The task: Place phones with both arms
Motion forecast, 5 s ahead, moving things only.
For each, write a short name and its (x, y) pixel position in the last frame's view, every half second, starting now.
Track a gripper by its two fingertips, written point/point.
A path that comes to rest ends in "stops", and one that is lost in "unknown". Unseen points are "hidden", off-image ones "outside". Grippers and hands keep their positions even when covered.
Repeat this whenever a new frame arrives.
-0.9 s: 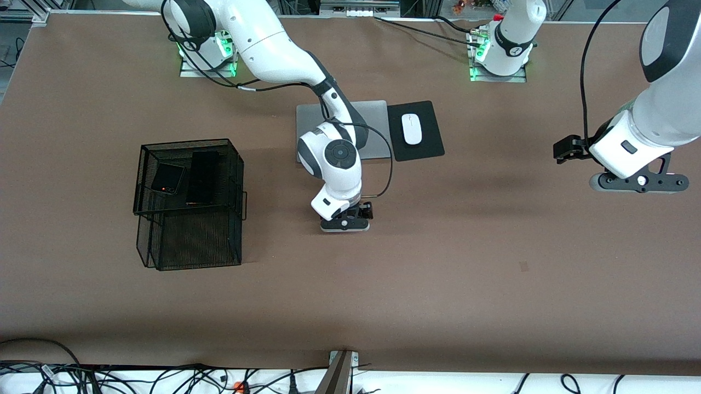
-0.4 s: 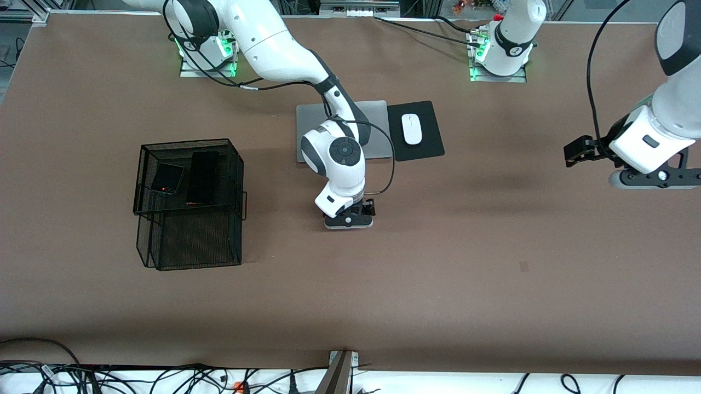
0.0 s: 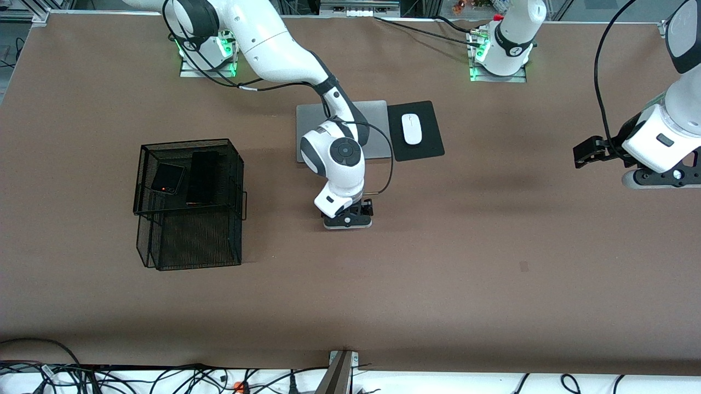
lavender folded flip phone: hidden hidden (307, 219) (205, 225) (185, 230) (193, 228) stops
robot's left gripper: (578, 163)/(623, 162) (585, 164)/(631, 162) (588, 160)/(634, 163) (568, 157)/(612, 161) (564, 153)/(608, 158) (574, 148)/(618, 151) stops
robot's right gripper: (333, 220)/(361, 219) (335, 221)/(360, 220) (280, 228)/(309, 230) (169, 232)/(201, 234) (168, 240)/(196, 242) (180, 234)/(206, 235) (178, 234)/(209, 235) (157, 228)/(189, 230) (95, 185)/(131, 190) (79, 177)/(118, 182) (85, 183)/(123, 186)

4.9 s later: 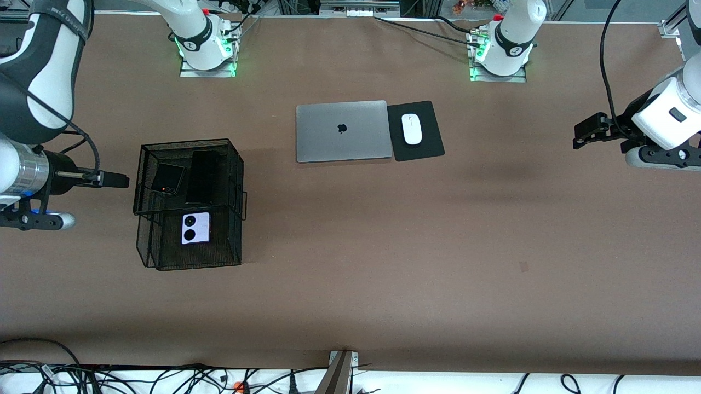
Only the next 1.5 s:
robot's right gripper: (87, 179)/(126, 183) (51, 183)/(90, 185) (72, 188)/(109, 193) (91, 186)/(129, 190)

